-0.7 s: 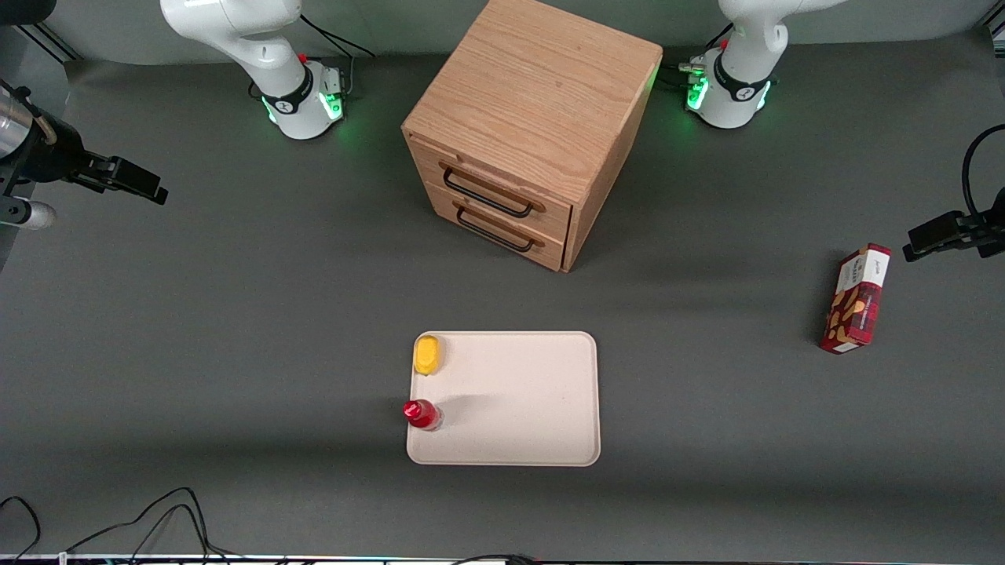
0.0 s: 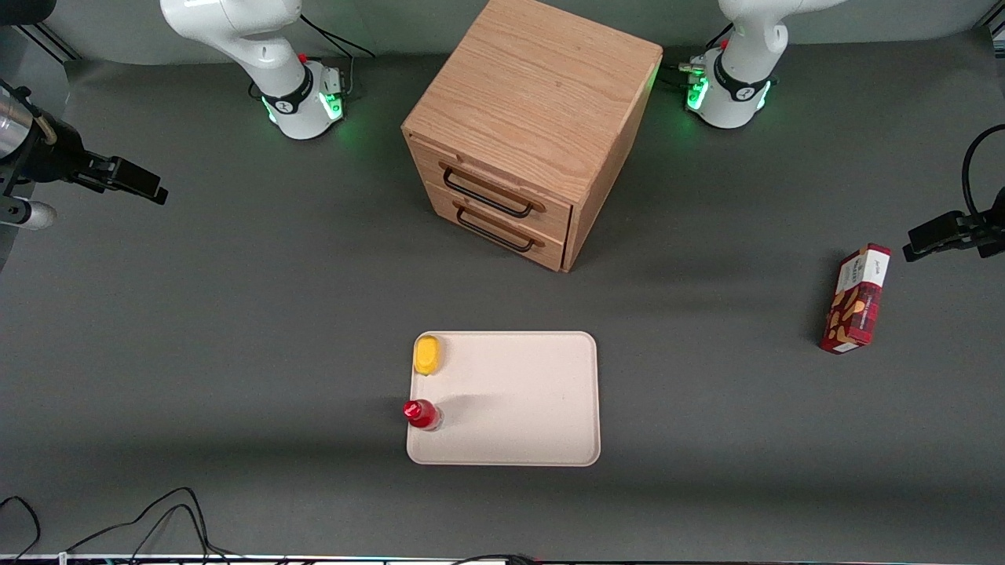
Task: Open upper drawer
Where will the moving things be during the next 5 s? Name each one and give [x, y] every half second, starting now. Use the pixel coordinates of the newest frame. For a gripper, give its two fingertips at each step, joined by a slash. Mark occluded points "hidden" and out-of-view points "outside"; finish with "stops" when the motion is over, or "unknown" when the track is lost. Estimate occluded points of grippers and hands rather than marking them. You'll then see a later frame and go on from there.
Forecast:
upper wooden drawer with black handle: [523, 129] [523, 129] [523, 129] [523, 129] [523, 129] [522, 130] [516, 141] [495, 181] [473, 221] [466, 234] [460, 243]
gripper: [108, 188]/[163, 199] [102, 194]/[163, 190] [221, 208]/[264, 168] [385, 216]/[413, 171] [456, 237]/[480, 195] [467, 232]/[489, 190] [458, 252]/[481, 212] [420, 303]/[448, 265] [397, 332]/[426, 295] [371, 358]/[400, 318] [319, 363]/[357, 322]

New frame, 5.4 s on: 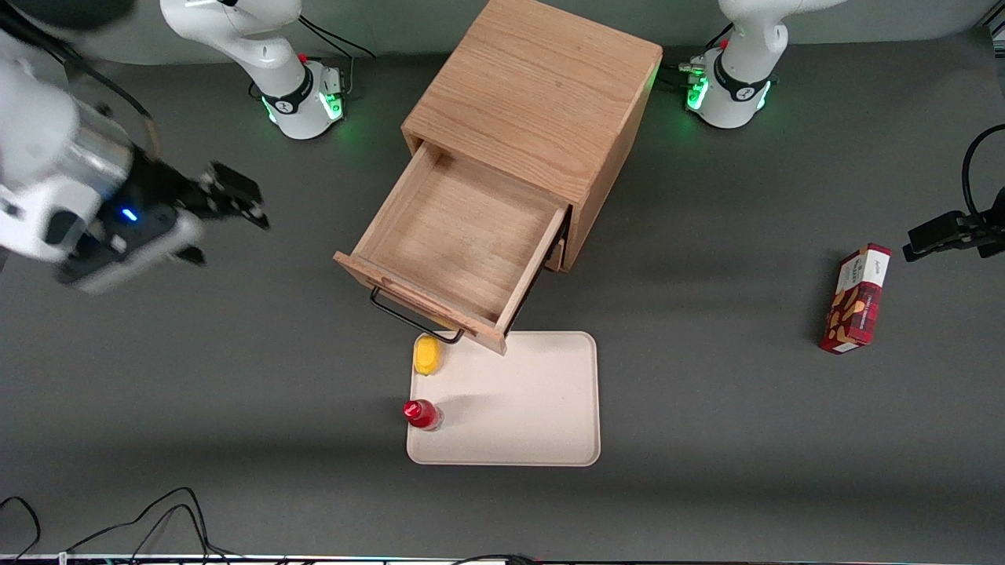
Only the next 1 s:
gripper: [207, 259]/[266, 226] [119, 142]/[181, 133] [122, 131]/[176, 134]

